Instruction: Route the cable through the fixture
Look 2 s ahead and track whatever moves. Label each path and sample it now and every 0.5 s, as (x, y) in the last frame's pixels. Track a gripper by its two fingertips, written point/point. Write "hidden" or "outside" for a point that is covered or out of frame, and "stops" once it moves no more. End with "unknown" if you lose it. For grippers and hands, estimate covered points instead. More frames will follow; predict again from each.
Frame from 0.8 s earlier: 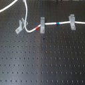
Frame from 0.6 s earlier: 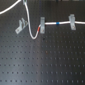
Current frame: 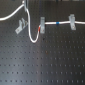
white cable: (35, 31) (36, 31) (36, 31) (35, 30) (35, 29)
robot gripper: (26, 11)/(28, 10) (24, 16)/(26, 15) (21, 19)/(23, 17) (18, 18)/(20, 16) (17, 18)/(19, 16)

